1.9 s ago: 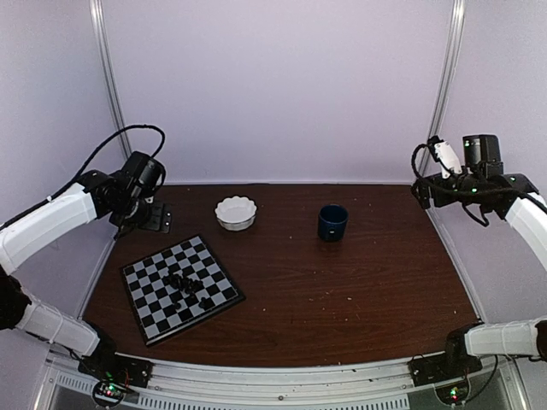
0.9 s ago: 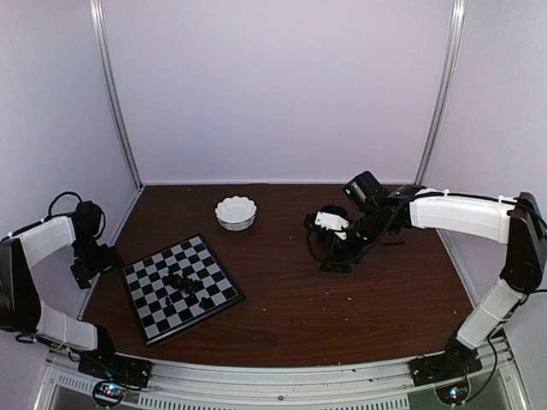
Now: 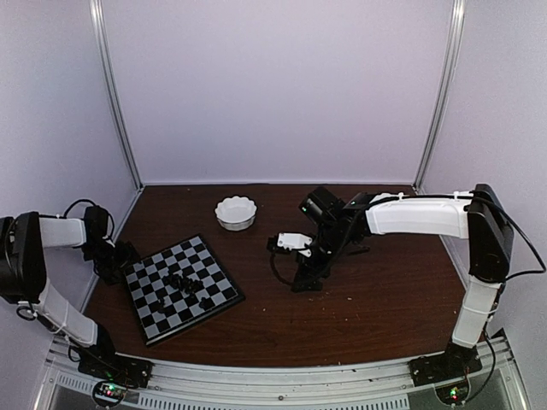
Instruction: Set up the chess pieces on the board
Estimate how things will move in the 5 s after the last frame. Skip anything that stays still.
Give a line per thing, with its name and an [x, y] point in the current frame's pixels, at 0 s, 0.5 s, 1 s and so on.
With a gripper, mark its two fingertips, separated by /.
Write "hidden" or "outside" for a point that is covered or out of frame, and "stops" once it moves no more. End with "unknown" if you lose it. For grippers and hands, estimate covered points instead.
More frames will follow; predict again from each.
black and grey chessboard: [179, 286] [186, 284] [201, 281] [221, 287] [245, 302] [258, 310] [258, 310] [258, 310] [265, 308] [280, 303] [287, 302]
black chess piece: [206, 303] [208, 305] [213, 308] [218, 317] [222, 331] [226, 343] [228, 347] [227, 346] [229, 338] [240, 327] [245, 322]
black chess piece: [198, 286] [203, 286] [215, 289] [228, 296] [242, 316] [245, 324] [245, 325] [245, 325] [250, 321] [259, 311] [263, 308]
black chess piece: [191, 290] [196, 290] [207, 291] [219, 296] [236, 314] [247, 323] [248, 323] [248, 323] [252, 321] [263, 316] [269, 313]
black chess pawn: [160, 306] [158, 301] [166, 287] [183, 274] [216, 270] [248, 269] [272, 269] [287, 287] [288, 305] [288, 314] [293, 314]
left gripper: [134, 266]/[137, 257] [143, 258]/[145, 250] [172, 241]/[175, 234] [209, 238]/[211, 232] [252, 249]/[257, 245] [279, 258]/[284, 253] [253, 236]/[259, 230] [197, 299]/[202, 293] [200, 306]/[206, 298] [215, 298]/[222, 290] [223, 292]/[230, 284]
right gripper: [292, 290]/[297, 284] [298, 280]/[303, 274] [308, 272]/[313, 266] [319, 259]/[324, 254] [325, 254]/[331, 249] [327, 253]/[332, 248] [331, 259]/[336, 254] [327, 270]/[331, 265] [322, 281]/[325, 275] [325, 280]/[328, 274] [332, 276]/[336, 270]

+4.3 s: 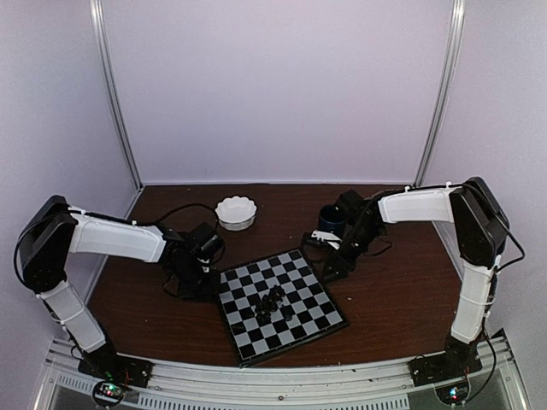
black and grey chessboard: [278, 304] [284, 302] [291, 300] [296, 299] stops
black chess piece: [238, 328] [243, 324] [249, 320] [253, 317] [253, 319] [253, 319] [252, 319] [252, 319] [286, 274] [300, 266] [308, 265]
black chess piece: [258, 313] [262, 309] [266, 306] [268, 303] [268, 303] [268, 303] hidden hidden [268, 303] stops
black chess piece: [262, 318] [267, 314] [273, 310] [277, 307] stops
black chess pawn: [286, 314] [291, 314] [296, 314] [301, 314] stops
left gripper: [213, 300]/[219, 292] [221, 294]/[227, 286] [229, 288]/[236, 280] [238, 294]/[246, 287] [246, 319]/[251, 310] [250, 324]/[256, 315] [250, 322]/[254, 317] [250, 322]/[254, 317] [283, 276]/[284, 272] [297, 268]/[298, 263] [305, 268]/[306, 263]
right gripper: [322, 282]/[326, 276] [330, 278]/[333, 271] [338, 274]/[341, 267] [343, 271]/[346, 264] [345, 267]/[349, 259] [350, 260]/[354, 251] [350, 259]/[354, 250] [350, 258]/[354, 249] [347, 227]/[349, 217] [324, 251]/[324, 241] [313, 265]/[312, 255]

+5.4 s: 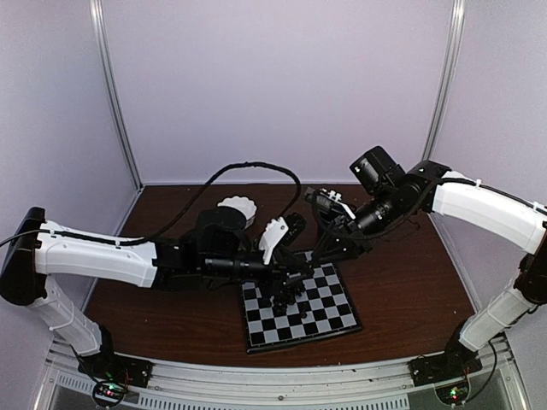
black chess piece: [310, 267] [310, 267] [310, 267] [321, 269] [343, 303] [349, 317] stops
left gripper: [309, 272]/[309, 267] [309, 273]/[309, 268] [308, 275]/[308, 264] [294, 284]/[294, 267] [243, 246]/[249, 234] [226, 233]/[234, 224] [227, 235]/[236, 225] [227, 235]/[236, 225] [247, 265]/[257, 258] [257, 290]/[268, 281] [264, 306]/[274, 297]
right gripper: [313, 266]/[311, 256] [311, 265]/[310, 258] [311, 264]/[309, 259] [323, 267]/[319, 264] [345, 304]/[341, 300] [351, 317]/[347, 314] [350, 319]/[346, 315] [351, 322]/[345, 314] [357, 300]/[353, 293] [369, 287]/[364, 280] [378, 279]/[373, 272]

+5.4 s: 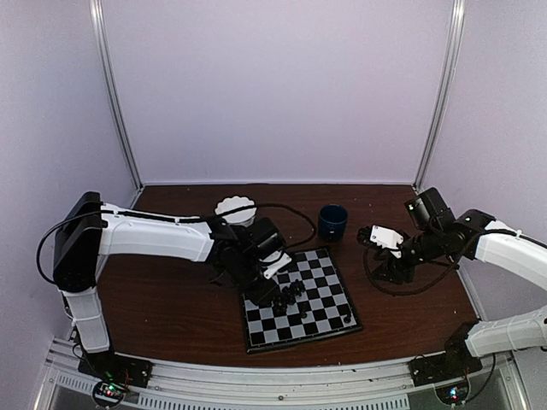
black chess piece: [268, 303] [267, 302] [258, 305] [254, 317] [256, 323] stops
left gripper: [266, 306]/[274, 299] [264, 304]/[269, 299] [255, 307]/[260, 301] [251, 319]/[257, 314] [252, 325]/[258, 320] [250, 327]/[258, 322] [255, 321]/[266, 316] [273, 308]/[284, 301] [275, 311]/[285, 304] stops

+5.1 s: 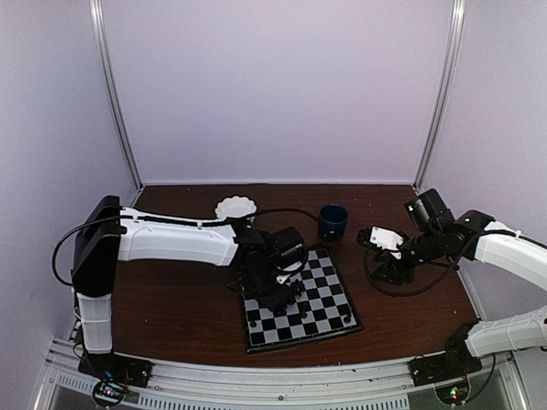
black chess piece: [277, 307] [268, 314] [261, 322] [258, 328] [257, 328] [257, 328] [257, 328] [257, 328] [257, 328] hidden hidden
left gripper: [274, 310]/[280, 306] [265, 316]/[271, 312] [259, 323]/[264, 320] [256, 327]/[262, 325] [244, 308]/[252, 300] [226, 292]/[235, 277] [212, 295]/[221, 281] [204, 296]/[214, 281] [204, 296]/[214, 282] stops
right gripper: [378, 280]/[373, 273] [378, 280]/[373, 273] [378, 280]/[373, 273] [378, 280]/[373, 273] [354, 289]/[349, 282] [310, 309]/[305, 302] [272, 328]/[268, 321] [262, 332]/[257, 325] [261, 334]/[256, 327] [261, 337]/[256, 331] [260, 340]/[256, 334]

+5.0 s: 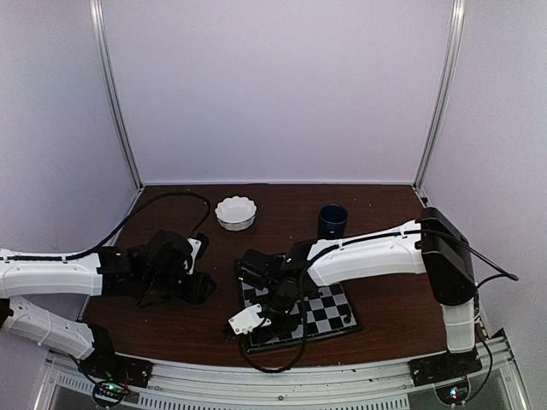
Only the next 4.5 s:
black chess piece: hidden hidden hidden hidden [267, 337] [282, 273] [288, 255] stops
left gripper: [206, 299]/[215, 285] [205, 302]/[215, 289] [204, 304]/[213, 291] [203, 305]/[213, 292] [205, 305]/[214, 292] [238, 267]/[244, 257] [273, 259]/[277, 251] [282, 261]/[286, 253] [286, 260]/[288, 253] [288, 258]/[290, 253]
right gripper: [260, 340]/[256, 334] [263, 341]/[259, 335] [265, 340]/[261, 336] [265, 341]/[261, 337] [268, 339]/[264, 334] [285, 274]/[283, 270] [293, 257]/[290, 253] stops

